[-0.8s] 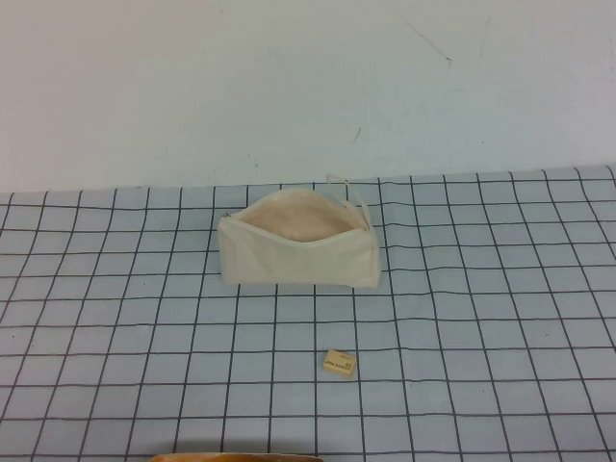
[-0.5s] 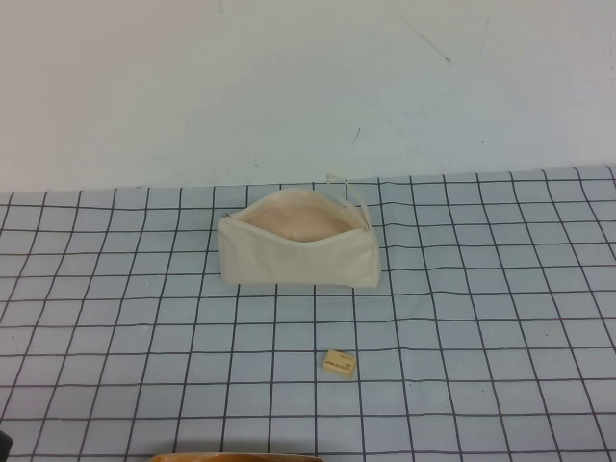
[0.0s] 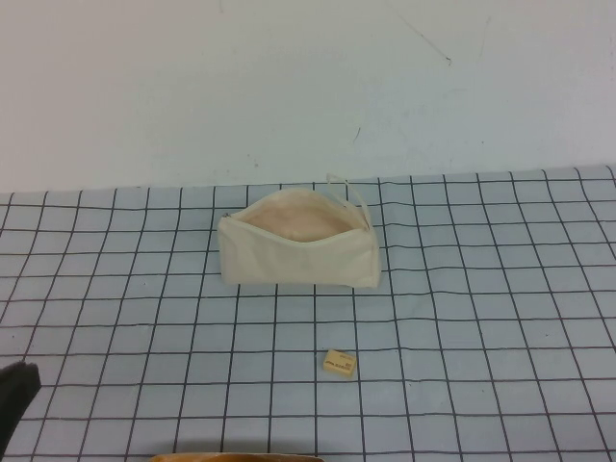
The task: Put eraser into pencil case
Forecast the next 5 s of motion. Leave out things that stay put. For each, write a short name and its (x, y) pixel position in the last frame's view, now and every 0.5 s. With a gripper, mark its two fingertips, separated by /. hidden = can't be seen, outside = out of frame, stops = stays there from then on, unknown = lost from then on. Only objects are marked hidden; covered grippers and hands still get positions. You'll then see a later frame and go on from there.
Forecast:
small yellow eraser: (340, 363) (340, 363) (340, 363) (340, 363) (333, 356) (325, 349) hidden hidden hidden hidden hidden
robot's left gripper: (30, 371)/(30, 371) (130, 290)/(130, 290) (295, 316)/(295, 316) (307, 340)/(347, 367) (319, 353)/(353, 374) (325, 279)/(346, 294) (282, 197)/(303, 209) (269, 188)/(292, 199) (232, 178)/(232, 178) (90, 286)/(91, 286) outside

